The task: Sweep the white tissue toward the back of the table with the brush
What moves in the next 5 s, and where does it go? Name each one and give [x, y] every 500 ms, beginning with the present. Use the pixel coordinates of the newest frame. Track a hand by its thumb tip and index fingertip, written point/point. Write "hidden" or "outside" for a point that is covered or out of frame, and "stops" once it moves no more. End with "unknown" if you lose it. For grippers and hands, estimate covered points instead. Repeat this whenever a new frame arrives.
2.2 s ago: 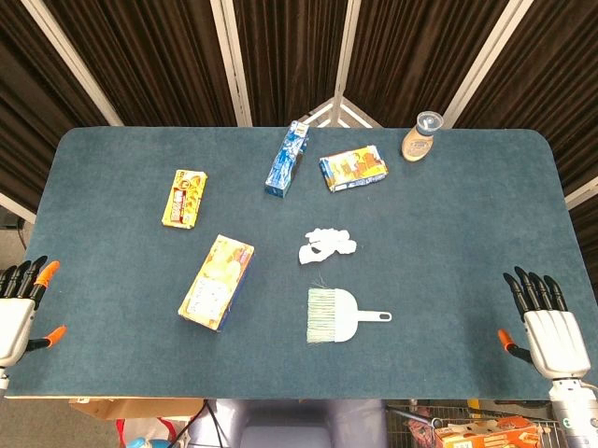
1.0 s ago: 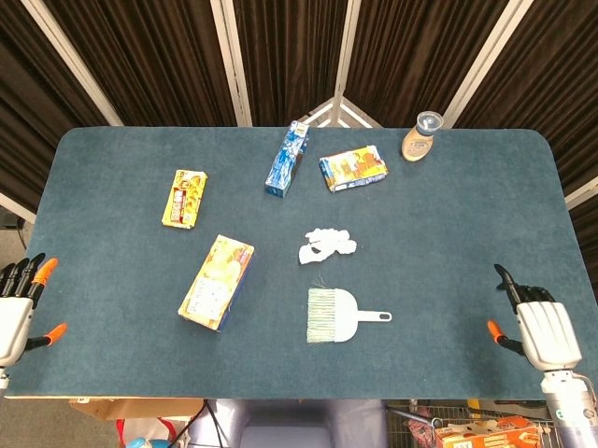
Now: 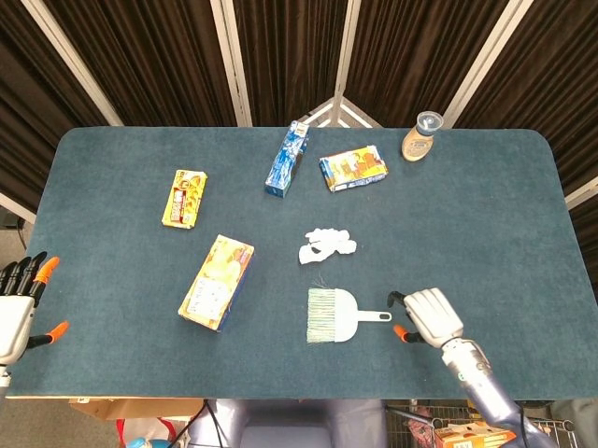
pale green hand brush: [340, 315] [340, 315] [340, 315] [340, 315] [342, 312] [347, 293] [346, 268] [333, 258] [344, 247] [380, 222] [368, 223]
crumpled white tissue: [326, 245] [326, 245] [326, 245] [326, 245] [326, 245] [326, 245] [326, 245] [326, 245] [331, 242] [342, 235] [348, 232]
right robot hand: [394, 327]/[390, 305] [376, 329]/[371, 309] [369, 327]/[365, 308] [371, 324]/[368, 307] [374, 321]/[372, 305] [381, 300]/[379, 284] [381, 273]/[378, 258] [368, 261]/[363, 246] [375, 248]/[370, 233] [407, 223]/[403, 208] [395, 223]/[389, 208]

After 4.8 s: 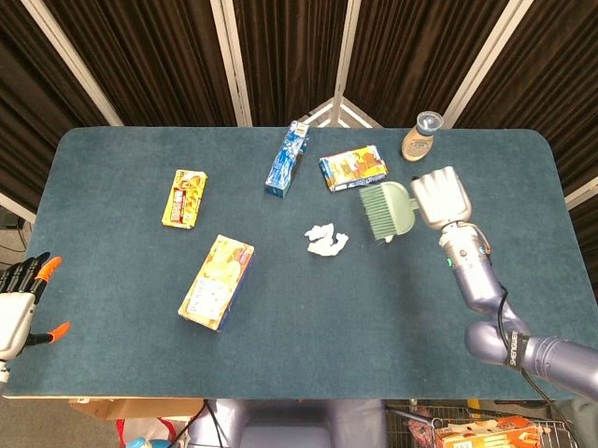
pale green hand brush: [394, 209] [329, 244] [317, 254] [358, 223] [406, 200] [399, 209] [369, 221] [368, 217] [409, 195] [420, 194] [407, 231]
crumpled white tissue: [348, 232] [349, 232] [351, 231] [363, 223] [372, 218] [376, 216] [376, 215] [377, 215] [380, 213] stops
right robot hand: [421, 209]/[417, 193] [355, 243]/[348, 230] [340, 249]/[333, 237] [383, 221]/[377, 207] [432, 201]/[426, 186] [425, 209]/[419, 194] [394, 218]/[388, 203] [392, 207]/[388, 191] [440, 187]/[438, 171] [451, 195]/[448, 179] [440, 233]/[436, 217]

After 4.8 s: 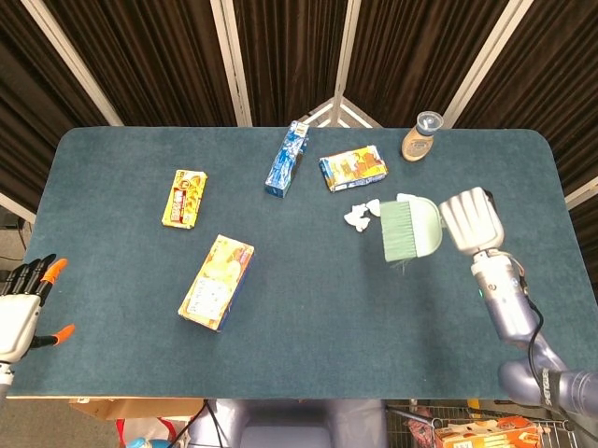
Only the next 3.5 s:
pale green hand brush: [417, 228] [393, 235] [372, 227] [367, 220] [420, 193] [425, 207] [417, 239] [422, 287]
right robot hand: [450, 231]/[446, 215] [423, 236]/[420, 220] [401, 225]/[399, 209] [396, 218]/[395, 202] [450, 193]/[449, 177] [457, 209]/[455, 193] [451, 243]/[448, 227] [456, 291]/[453, 275]

